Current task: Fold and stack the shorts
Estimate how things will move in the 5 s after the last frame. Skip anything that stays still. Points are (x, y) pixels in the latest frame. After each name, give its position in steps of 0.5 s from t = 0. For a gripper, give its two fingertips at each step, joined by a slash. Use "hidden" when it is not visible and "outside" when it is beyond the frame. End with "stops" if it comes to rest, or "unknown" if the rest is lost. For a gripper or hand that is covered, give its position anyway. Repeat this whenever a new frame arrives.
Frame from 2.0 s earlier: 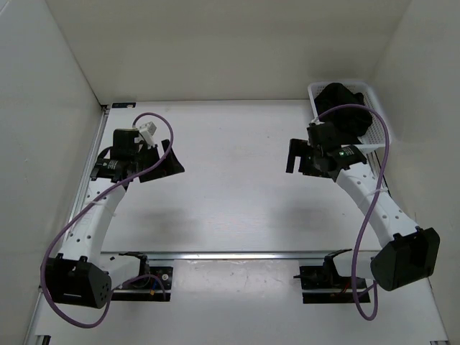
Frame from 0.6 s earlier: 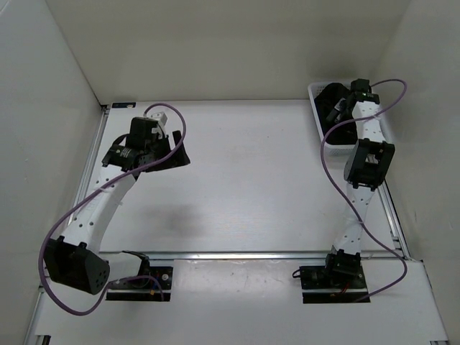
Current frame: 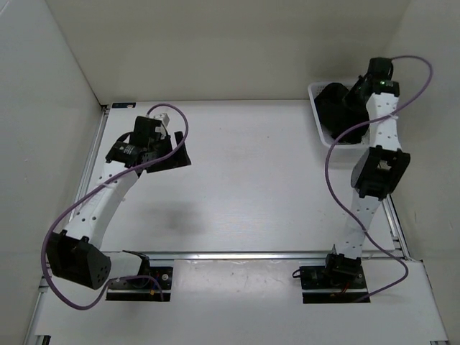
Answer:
black shorts: (342, 112) (335, 103) (286, 127) (223, 218) (221, 218) (220, 215) (215, 192) (207, 103) (235, 200) stops
robot's left gripper: (167, 167)/(190, 162) (155, 173)/(180, 168) (138, 156)/(163, 148) (118, 156)/(144, 145) (177, 231)/(197, 220) (188, 227)/(191, 226) (176, 182)/(176, 182) (141, 120)/(141, 120) (154, 185)/(163, 180) (163, 222)/(180, 209) (174, 219)/(174, 219)
robot's right gripper: (343, 105)/(343, 105) (326, 45)/(326, 45) (281, 65)/(281, 65) (211, 179)/(232, 174) (243, 168)/(265, 169) (224, 178)/(228, 178) (229, 144)/(229, 144) (279, 86)/(279, 86) (289, 153)/(311, 158) (265, 225)/(286, 231) (271, 228)/(275, 230)

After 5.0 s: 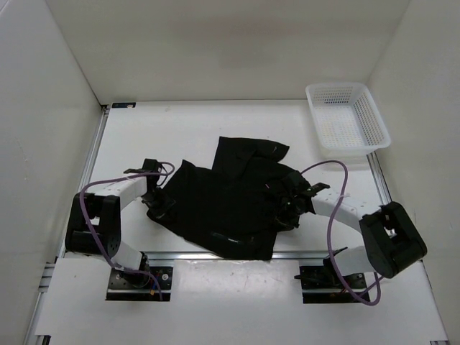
black shorts: (233, 199) (224, 163) (224, 153) (224, 153) (225, 147) (237, 113) (237, 156) (236, 166) (237, 165) (234, 143) (225, 140)
robot's left gripper: (175, 219)/(175, 219) (180, 192)/(180, 192) (163, 197)/(181, 182) (165, 209)/(176, 198) (168, 190)/(168, 190) (146, 102)/(146, 102) (160, 198)/(168, 190) (160, 204)/(177, 190) (174, 200)/(178, 197) (169, 156)/(169, 156) (147, 152)/(147, 152)
robot's right gripper: (271, 228)/(275, 229) (267, 162)/(275, 166) (277, 190)/(296, 197) (267, 185)/(284, 194) (268, 167)/(268, 167) (287, 87)/(287, 87) (296, 205)/(303, 209) (279, 207)/(293, 223) (282, 204)/(286, 208) (288, 165)/(288, 165) (281, 171)/(281, 171)

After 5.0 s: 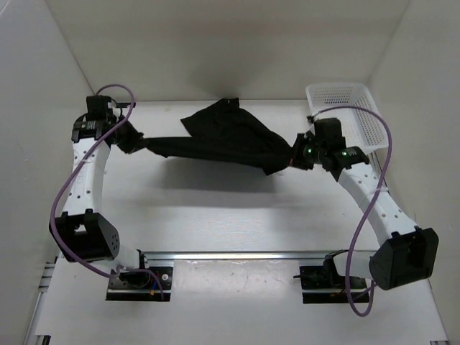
black shorts: (228, 138) (200, 163) (177, 166) (177, 166) (179, 165) (200, 159) (209, 156) (209, 156) (222, 166) (231, 172) (235, 174)
robot's left gripper: (148, 143)/(148, 143) (130, 136)/(130, 136) (129, 144)/(129, 144) (125, 145)/(125, 145) (111, 150)/(111, 150) (107, 163)/(125, 145) (121, 176)/(130, 168) (131, 193)/(141, 182) (146, 208)/(158, 197) (162, 235)/(174, 224) (174, 227)/(174, 227)
robot's right gripper: (283, 161)/(283, 161) (299, 150)/(299, 150) (233, 188)/(242, 187) (223, 187)/(242, 189) (232, 173)/(232, 173) (255, 122)/(274, 126) (251, 191)/(268, 196) (247, 186)/(253, 191) (272, 198)/(272, 198) (286, 205)/(286, 205) (290, 204)/(290, 204)

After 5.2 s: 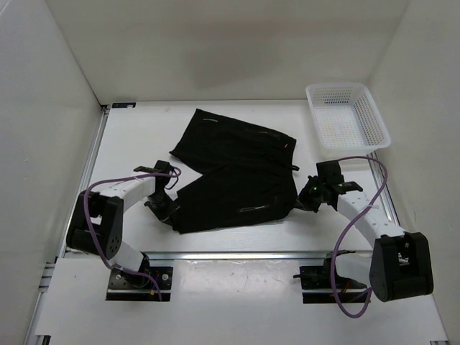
black shorts: (236, 174) (242, 170) (242, 171) (240, 172) (246, 171) (250, 169) (251, 167) (250, 167) (242, 169) (222, 179) (224, 180)
robot's left gripper: (174, 225)/(174, 225) (166, 199)/(166, 199) (169, 152)/(169, 152) (166, 170)/(166, 170) (194, 132)/(194, 132) (201, 115)/(219, 108) (182, 124)/(202, 118) (179, 167)/(198, 161) (180, 168)/(180, 168) (149, 194)/(168, 183) (144, 181)/(164, 169)
robot's right gripper: (292, 204)/(292, 204) (299, 207)/(299, 207) (308, 196)/(308, 196) (311, 205)/(311, 205) (311, 195)/(311, 195) (310, 172)/(327, 190) (309, 188)/(323, 204) (299, 191)/(312, 206) (294, 194)/(294, 194) (282, 186)/(303, 195) (280, 189)/(292, 205)

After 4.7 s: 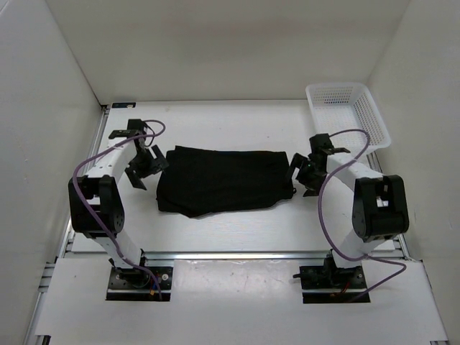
black shorts: (223, 180) (225, 180) (229, 182) (233, 184) (238, 185) (237, 187) (228, 187) (214, 189) (205, 190) stops
robot's left gripper: (146, 188)/(166, 177) (144, 181)/(164, 170) (144, 181)/(163, 170) (147, 181)/(167, 170) (152, 183)/(169, 173) (166, 190)/(176, 184) (184, 190)/(184, 190) (185, 190)/(186, 189) (149, 189)/(166, 177) (150, 181)/(170, 172) (176, 188)/(176, 188)
robot's right gripper: (284, 184)/(303, 195) (277, 187)/(287, 201) (290, 194)/(291, 194) (288, 193)/(304, 208) (295, 192)/(295, 193) (307, 189)/(309, 190) (280, 169)/(281, 169) (203, 183)/(205, 182) (211, 183)/(229, 170) (236, 182)/(246, 180) (237, 182)/(251, 180)

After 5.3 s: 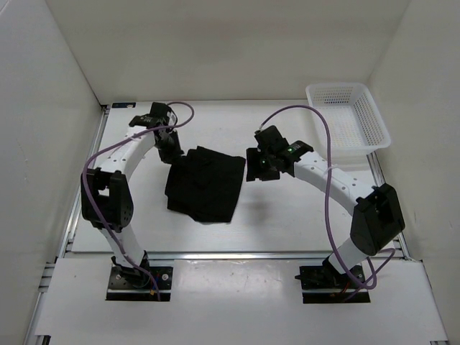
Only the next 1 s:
robot's left gripper: (182, 165)/(182, 165) (165, 166)/(186, 159) (136, 158)/(161, 147)
robot's right gripper: (247, 179)/(261, 179) (250, 184)/(270, 184) (284, 158)/(310, 163)

